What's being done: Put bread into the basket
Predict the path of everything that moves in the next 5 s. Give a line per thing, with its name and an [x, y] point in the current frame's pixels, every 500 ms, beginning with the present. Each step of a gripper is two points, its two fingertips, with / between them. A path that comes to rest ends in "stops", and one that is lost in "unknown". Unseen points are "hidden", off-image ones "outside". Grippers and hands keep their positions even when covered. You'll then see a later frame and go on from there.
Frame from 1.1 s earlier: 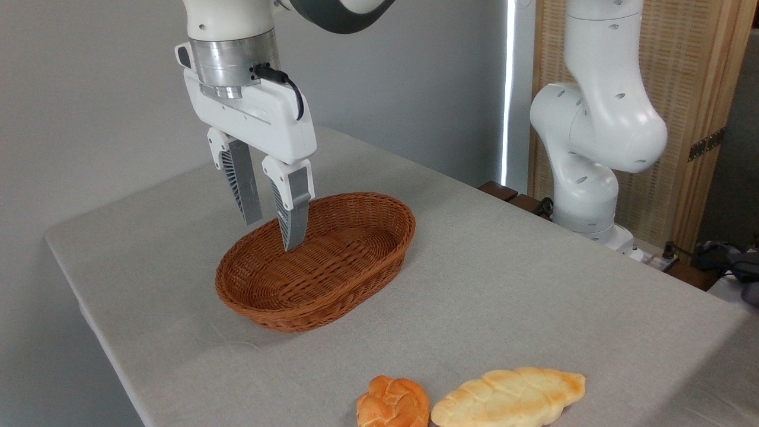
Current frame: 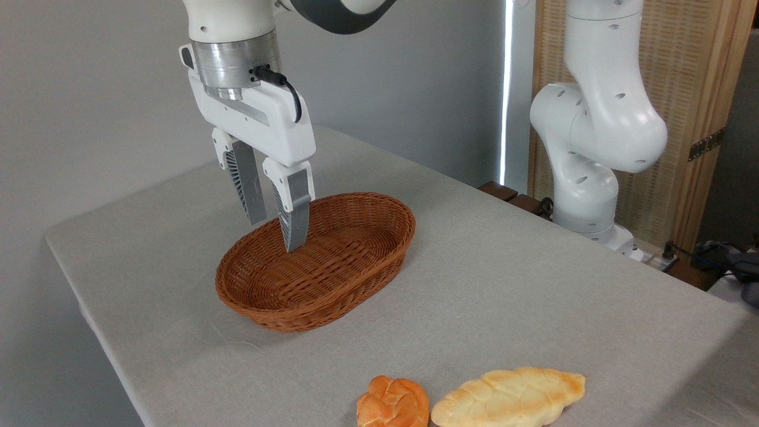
white gripper with grey fingers: [257, 223]/[293, 250] [257, 223]/[293, 250] [257, 223]/[293, 250] [259, 226]/[296, 253] [292, 262]/[335, 294] [346, 319]/[397, 359] [368, 363]/[414, 407] [377, 393]/[425, 426] [378, 396]/[422, 426] [381, 399]/[417, 426] [379, 397]/[404, 418]

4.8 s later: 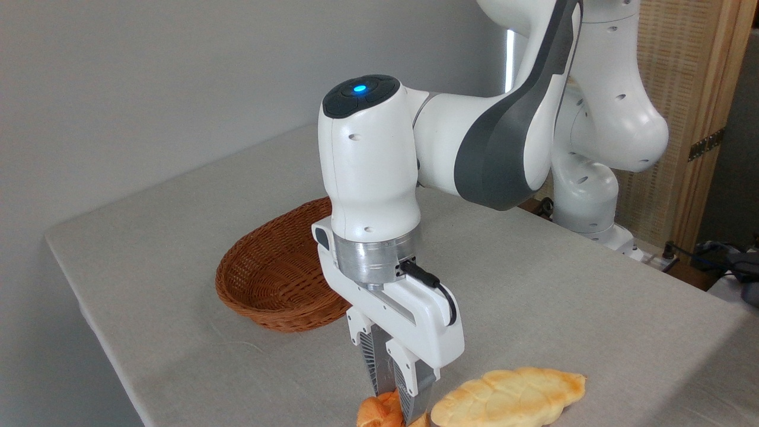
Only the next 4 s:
round orange bread roll: [391, 416] [377, 409] [292, 294] [282, 277] [284, 282] stops
white gripper with grey fingers: [384, 402]/[412, 423] [370, 390]/[394, 409] [289, 273]/[311, 287] [278, 261]/[296, 274] [278, 265]/[297, 280] [271, 259]/[301, 283] [268, 226]/[301, 253] [271, 225]/[312, 251] [281, 226]/[321, 253]

